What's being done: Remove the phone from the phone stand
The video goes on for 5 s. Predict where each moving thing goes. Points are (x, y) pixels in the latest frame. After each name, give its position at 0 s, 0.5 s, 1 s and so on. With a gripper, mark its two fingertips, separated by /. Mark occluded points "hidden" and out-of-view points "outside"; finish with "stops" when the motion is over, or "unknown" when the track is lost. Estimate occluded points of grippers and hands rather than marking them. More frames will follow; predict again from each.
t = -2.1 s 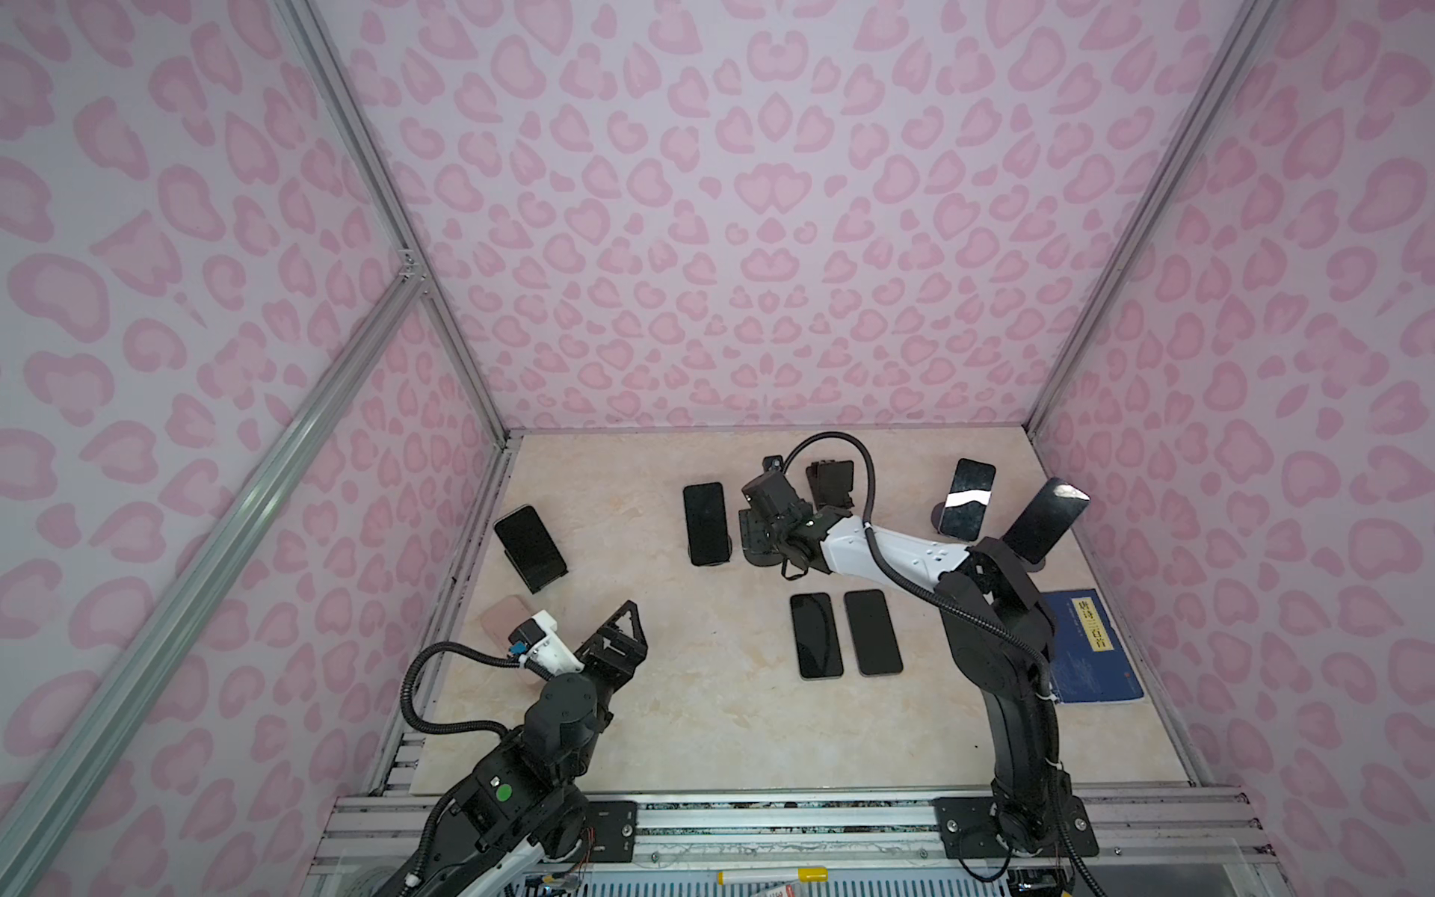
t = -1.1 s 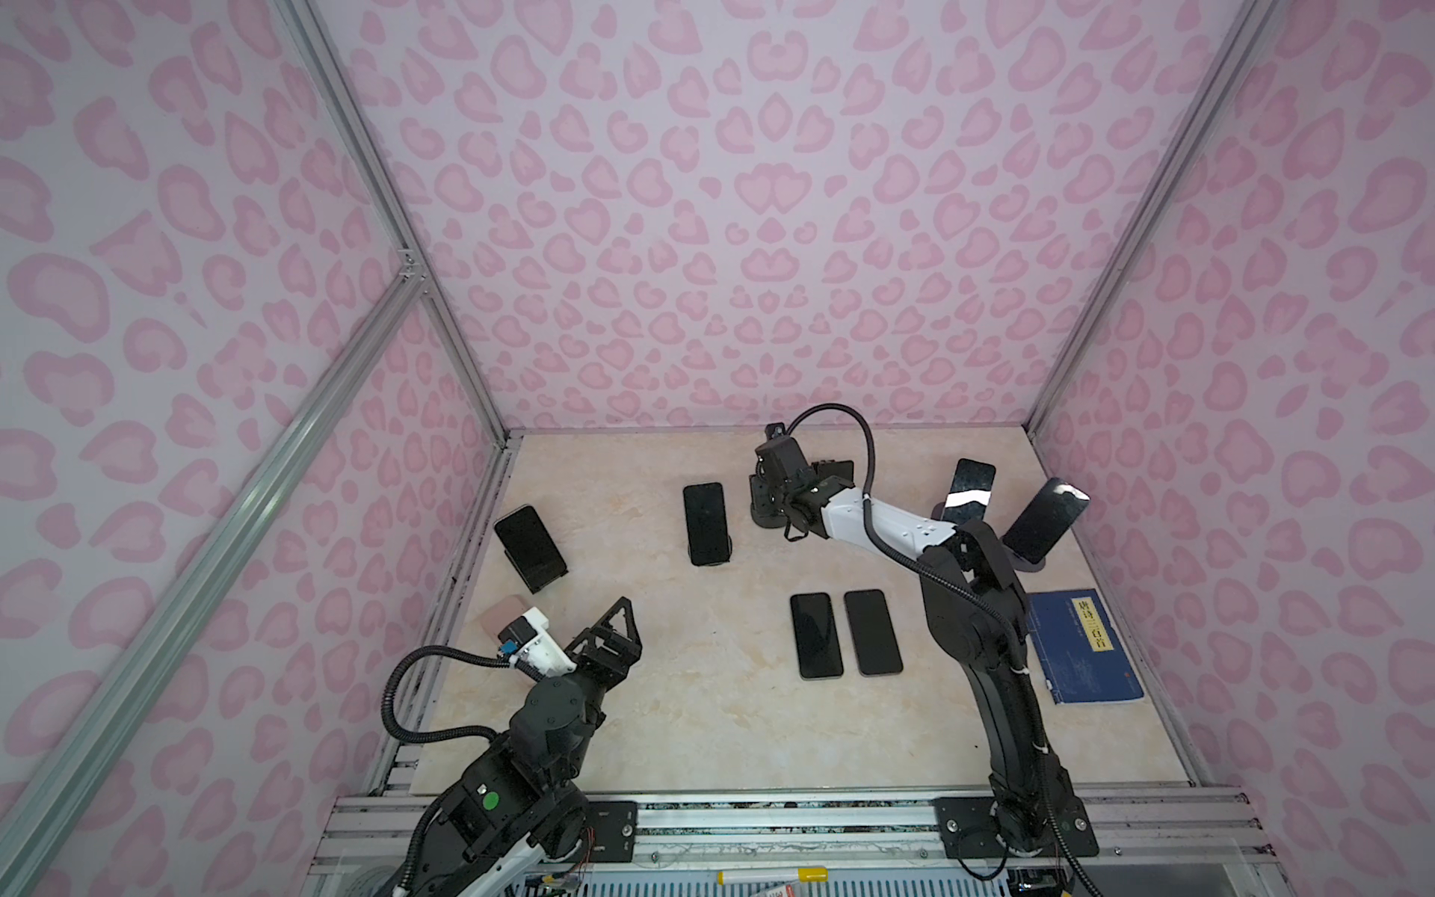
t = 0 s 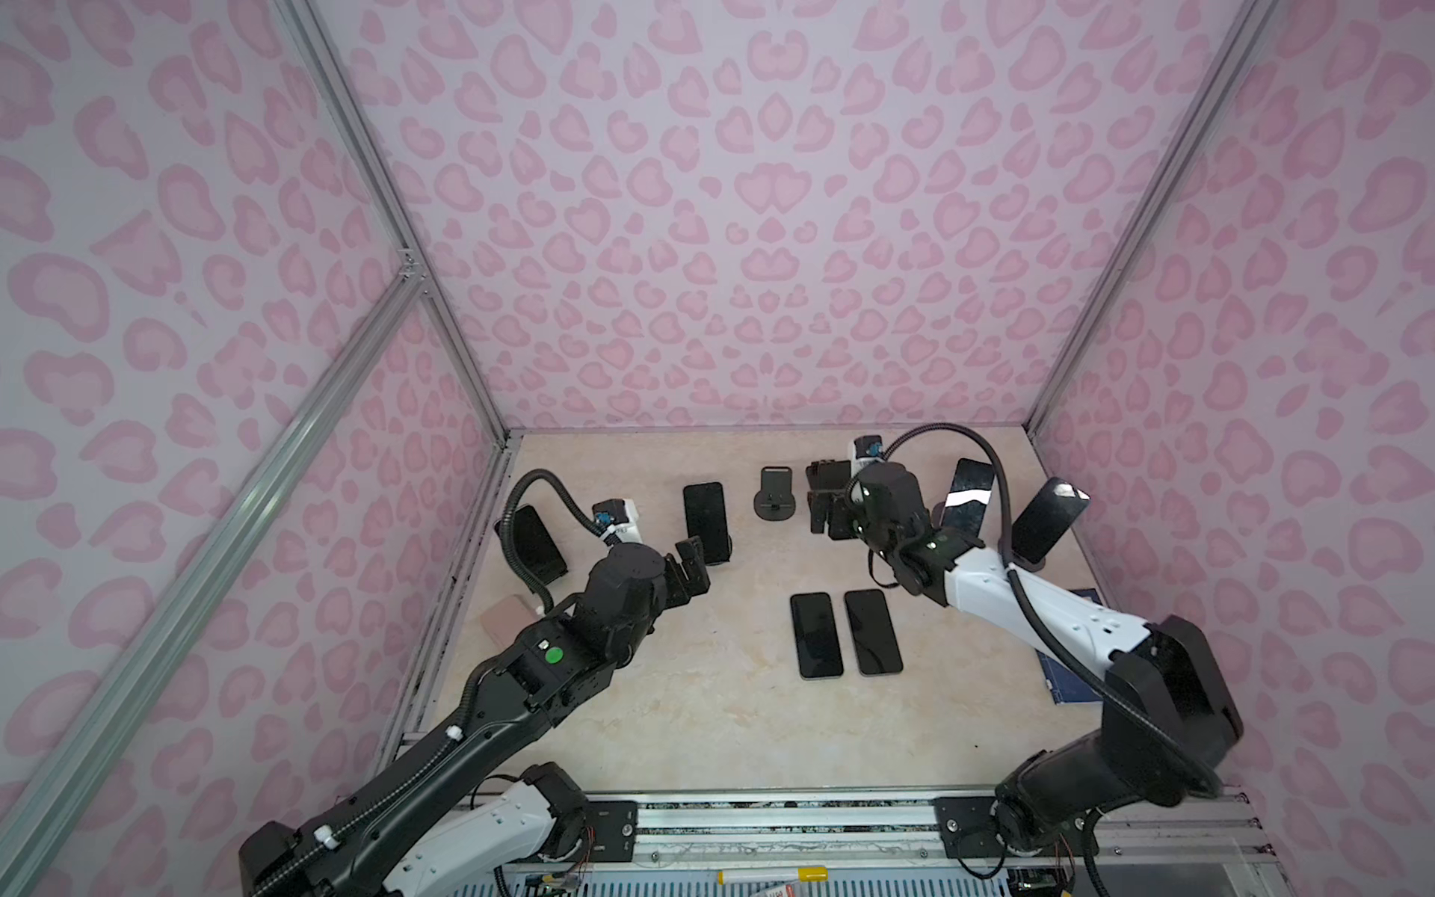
robot's left gripper: (639, 558)/(698, 541) (674, 509)/(733, 499) (678, 502)/(732, 494) (684, 500)/(737, 498) (680, 496)/(732, 493) (678, 498)/(731, 493) (681, 497)/(727, 492) (683, 497)/(723, 492) (682, 496)/(722, 492) (684, 490)/(726, 487) (686, 507)/(731, 505)
robot's right gripper: (808, 495)/(861, 491) (861, 546)/(915, 548) (853, 553)/(906, 555) (845, 553)/(898, 555) (842, 554)/(896, 555) (842, 556)/(896, 556) (836, 558)/(890, 555) (838, 555)/(891, 553) (838, 556)/(891, 554) (831, 561)/(884, 557) (797, 574)/(841, 563)

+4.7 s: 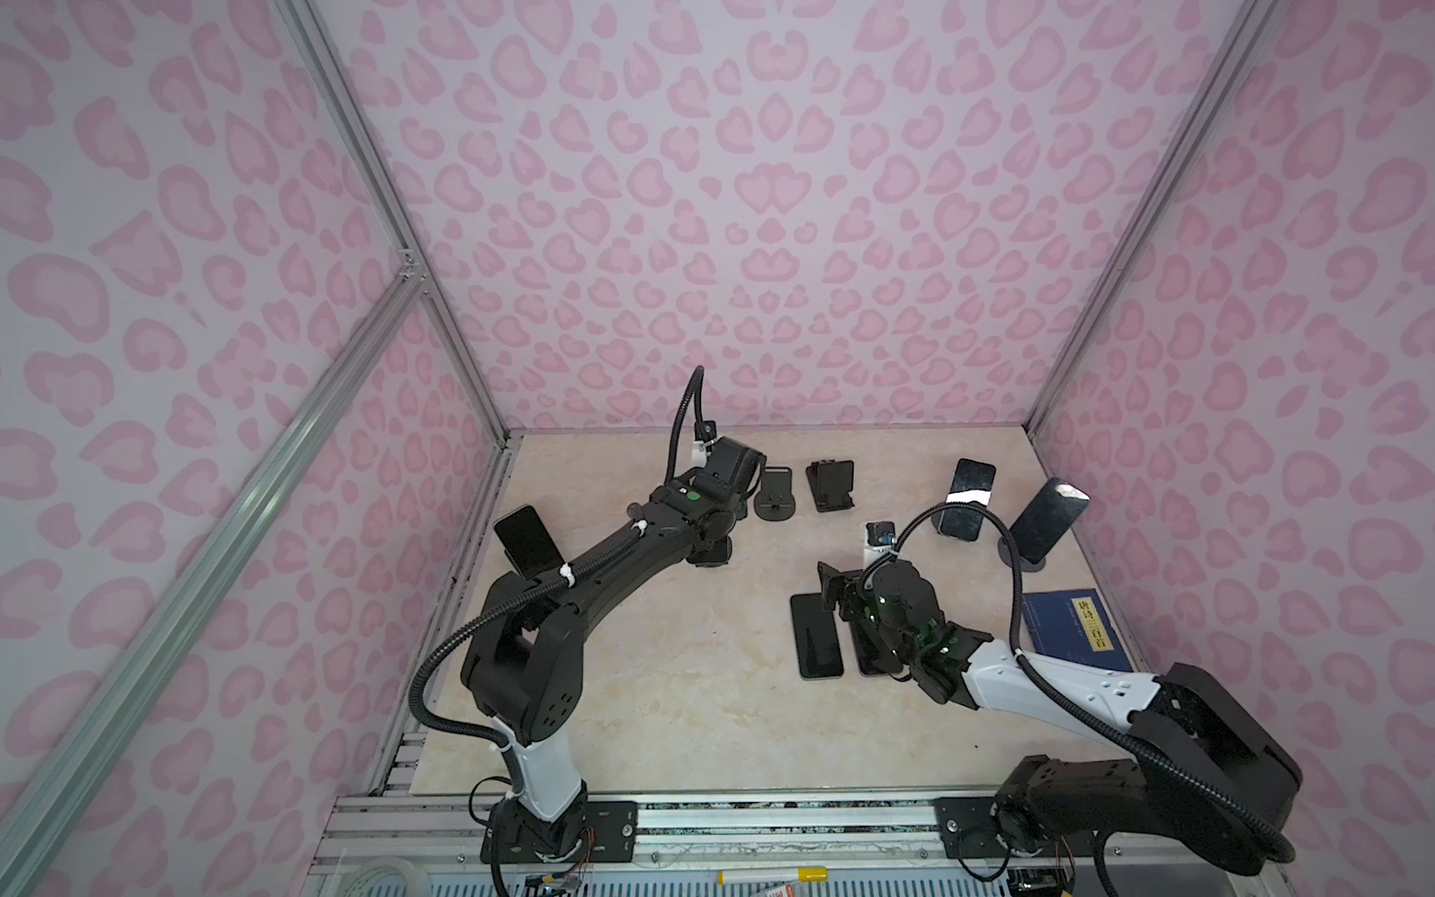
black smartphone: (706, 516) (709, 567) (721, 599) (739, 627) (752, 638) stops
robot's left gripper: (684, 489)/(727, 487) (686, 531)/(731, 528) (700, 565)/(745, 560) (718, 588)/(762, 585) (730, 604)/(773, 602) stops
robot's right gripper: (820, 565)/(871, 558) (798, 573)/(840, 561) (817, 562)/(853, 561) (825, 558)/(860, 561) (831, 555)/(867, 559) (835, 552)/(872, 557) (839, 552)/(877, 557) (844, 552)/(882, 558) (853, 547)/(892, 553) stops

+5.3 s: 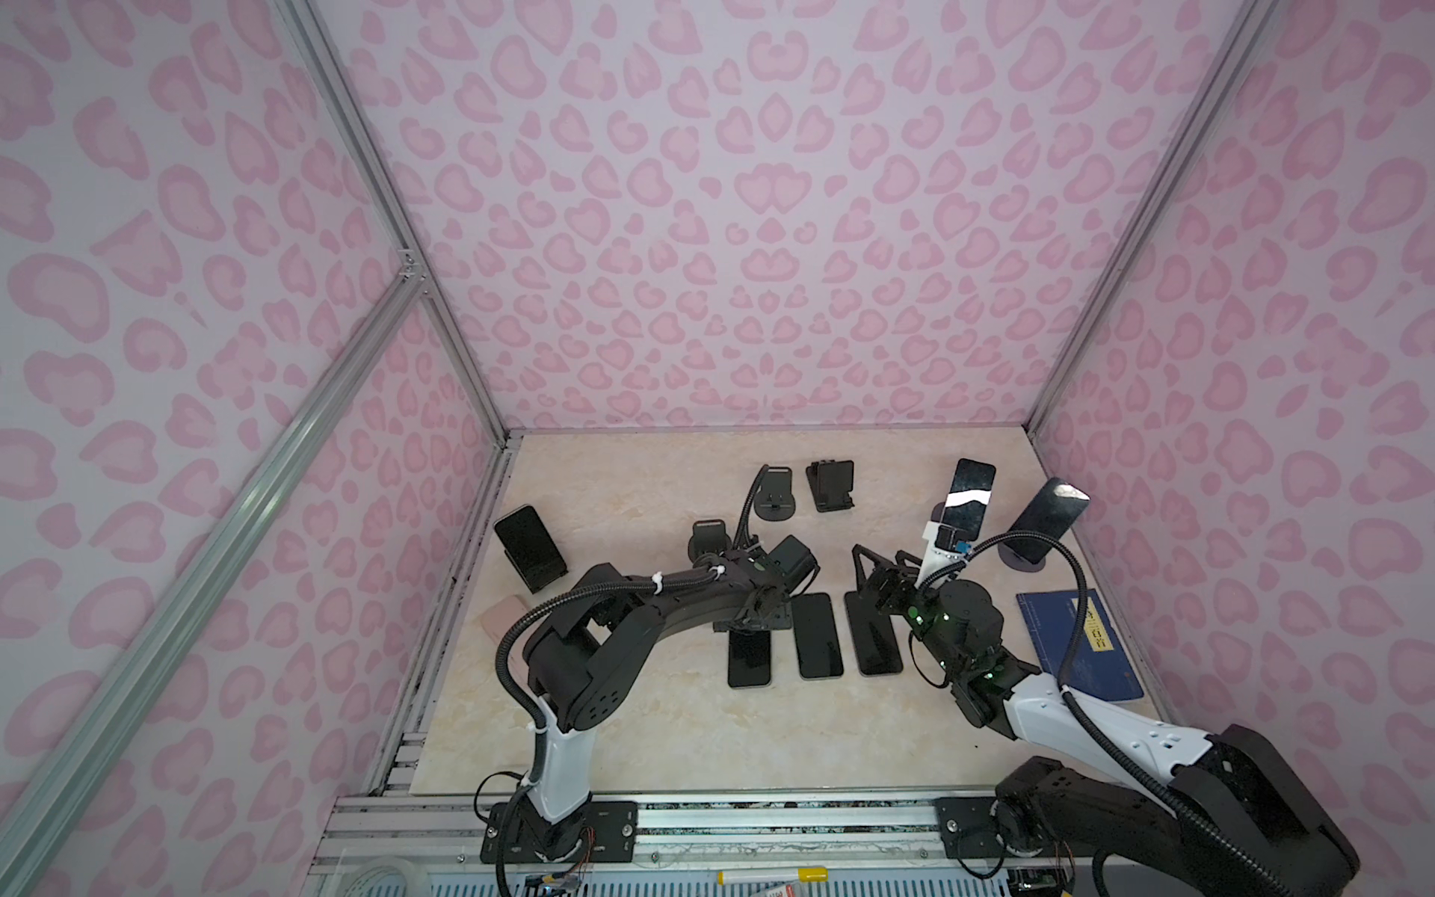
grey round-base phone stand: (709, 543) (709, 543) hidden (709, 543) (709, 534) (712, 515) (715, 491) stops
robot's left gripper: (729, 614)/(774, 612) (730, 604)/(786, 602) (714, 567)/(772, 566) (686, 521)/(739, 519) (691, 532)/(729, 530) (693, 496)/(725, 493) (692, 486)/(733, 481) (657, 499)/(707, 491) (570, 500)/(628, 477) (509, 540)/(561, 503) (500, 545)/(550, 512)

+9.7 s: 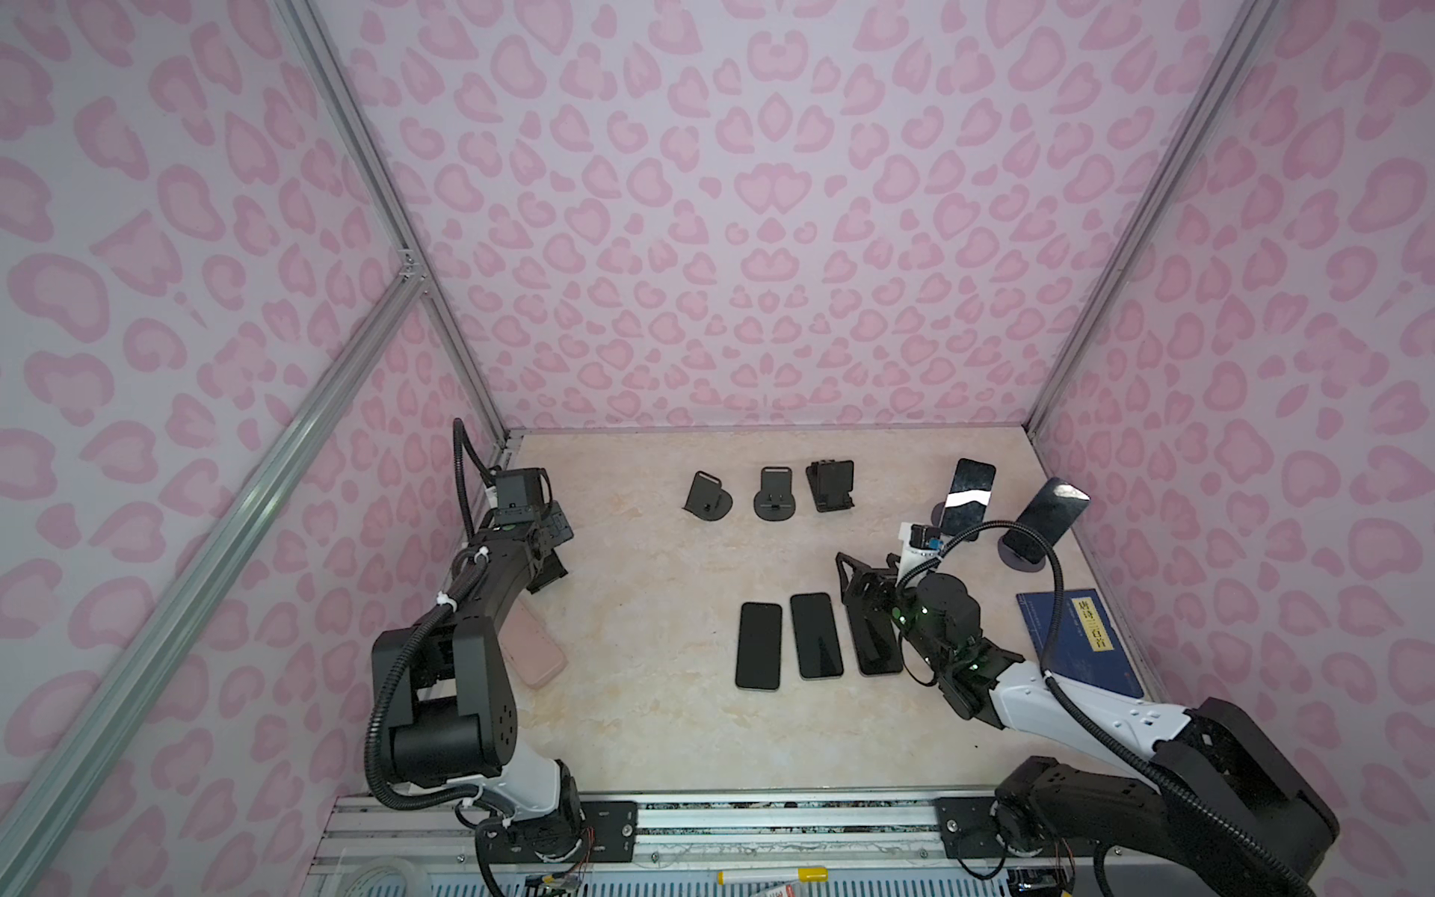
black smartphone: (529, 547) (529, 547) (529, 547) (529, 547) (529, 547) (528, 545) (547, 543) (611, 576) (662, 609) (693, 638) (702, 648)
robot's left gripper: (493, 547)/(547, 522) (495, 539)/(544, 517) (494, 537)/(542, 515) (497, 535)/(537, 517) (493, 536)/(535, 517) (487, 533)/(530, 512) (512, 528)/(557, 509) (583, 555)/(629, 542) (641, 579)/(687, 574) (674, 611)/(718, 610) (685, 619)/(728, 620)

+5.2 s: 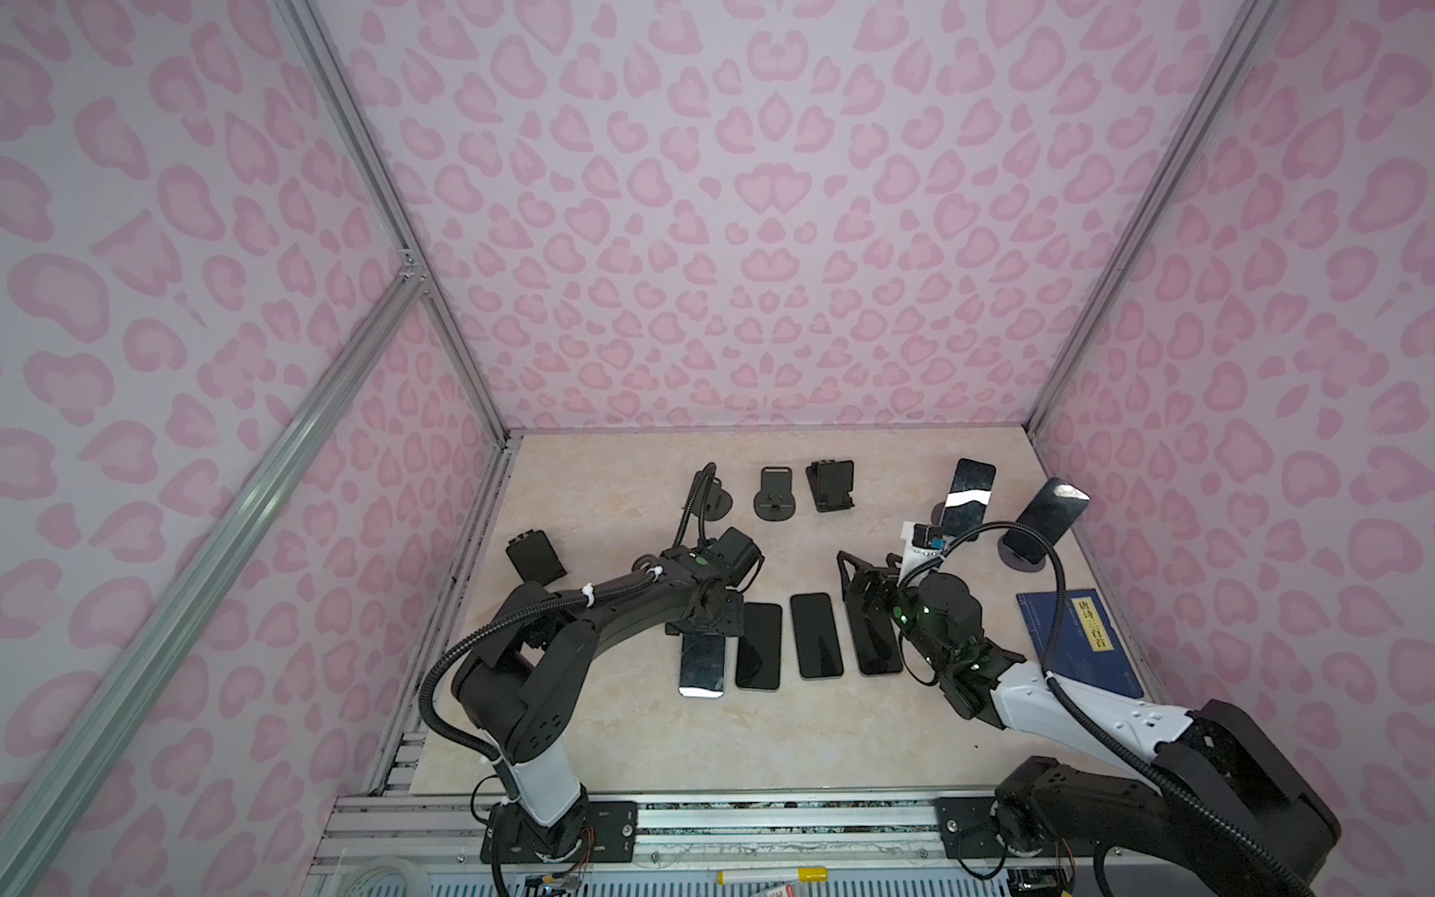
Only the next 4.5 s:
black smartphone: (704, 650) (706, 650) (709, 650) (717, 643) (725, 636) (731, 632) (731, 632) (729, 632) (722, 633) (715, 636)
robot's left gripper: (686, 622)/(729, 623) (690, 623)/(732, 625) (691, 625)/(733, 626) (691, 621)/(737, 622) (688, 589)/(743, 592) (687, 579)/(744, 586) (701, 599)/(755, 607) (708, 614)/(758, 618) (691, 616)/(741, 615) (681, 635)/(731, 635)

